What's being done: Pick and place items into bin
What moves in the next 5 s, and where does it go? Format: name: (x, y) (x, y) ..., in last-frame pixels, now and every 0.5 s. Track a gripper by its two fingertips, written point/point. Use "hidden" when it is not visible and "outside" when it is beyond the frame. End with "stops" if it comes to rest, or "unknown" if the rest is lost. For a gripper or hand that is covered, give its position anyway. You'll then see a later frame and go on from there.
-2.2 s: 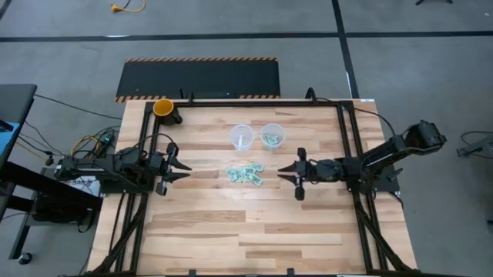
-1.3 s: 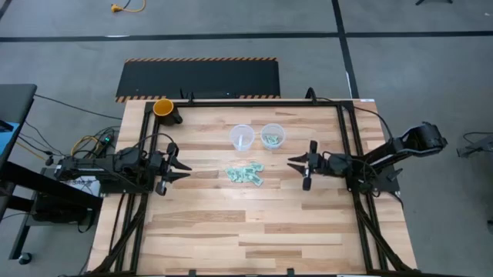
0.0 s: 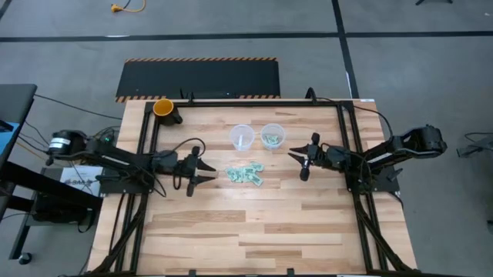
green and white packet: (231, 173) (231, 173) (231, 173) (232, 174) (233, 174) (233, 174) (235, 164) (237, 147) (239, 138) (241, 139) (242, 141)
robot's left gripper: (217, 171)/(216, 178) (230, 173)/(229, 181) (232, 173)/(232, 180) (232, 170)/(233, 177) (232, 170)/(233, 177) (232, 175)/(233, 177) (232, 174)/(232, 174) (234, 139)/(234, 139) (236, 133)/(237, 135) (244, 168)/(243, 173) (241, 170)/(241, 175)

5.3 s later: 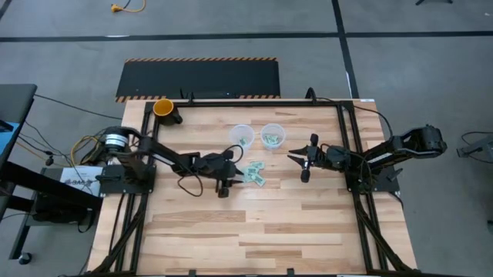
green and white packet: (242, 176) (243, 176) (244, 176) (244, 177) (243, 178) (243, 179) (243, 177) (244, 172) (244, 160) (244, 149) (244, 142)
robot's left gripper: (245, 175)/(244, 182) (244, 174)/(244, 181) (241, 174)/(242, 180) (241, 179)/(241, 179) (241, 179)/(241, 182) (241, 175)/(241, 183) (238, 175)/(239, 178) (241, 175)/(241, 175) (235, 135)/(235, 136) (241, 142)/(243, 148) (250, 167)/(251, 175)

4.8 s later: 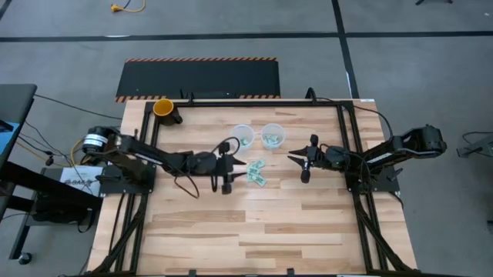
green and white packet: (260, 180) (260, 180) (260, 180) (260, 180) (260, 180) (260, 180) (260, 181) (261, 183) (266, 186) (257, 165) hidden
robot's left gripper: (247, 164)/(247, 172) (257, 171)/(258, 178) (260, 175)/(261, 182) (259, 179)/(259, 180) (259, 180)/(260, 181) (258, 180)/(259, 184) (257, 182)/(257, 185) (260, 184)/(260, 184) (267, 185)/(267, 185) (260, 167)/(260, 167) (241, 135)/(241, 135)

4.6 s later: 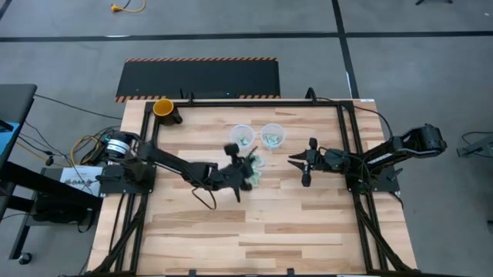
green and white packet: (255, 160) hidden hidden hidden (241, 142) stops
robot's left gripper: (254, 156)/(254, 156) (242, 134)/(242, 134) (241, 134)/(243, 138) (253, 176)/(252, 181) (251, 182)/(250, 187) (254, 182)/(253, 188) (252, 178)/(253, 185) (252, 179)/(252, 186) (252, 182)/(252, 184) (251, 182)/(251, 182) (249, 177)/(249, 177)

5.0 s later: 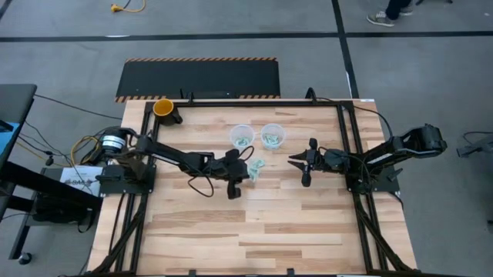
green and white packet: (253, 176) (245, 153) (240, 138) stops
robot's left gripper: (249, 177)/(249, 177) (242, 146)/(242, 146) (237, 136)/(237, 136) (238, 133)/(239, 136) (257, 161)/(257, 168) (255, 170)/(256, 176) (250, 166)/(251, 172) (250, 168)/(251, 173) stops

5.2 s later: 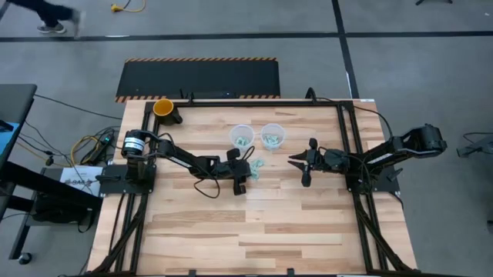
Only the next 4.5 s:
green and white packet: (253, 173) (257, 174) (258, 176) (254, 173) (244, 155) (241, 144) stops
robot's left gripper: (250, 170)/(251, 175) (252, 173)/(253, 176) (253, 176)/(253, 176) (257, 175)/(257, 176) (242, 145)/(242, 145) (238, 136)/(238, 136) (237, 135)/(238, 136) (238, 134)/(241, 140) (264, 171)/(264, 178) (258, 167)/(259, 174)

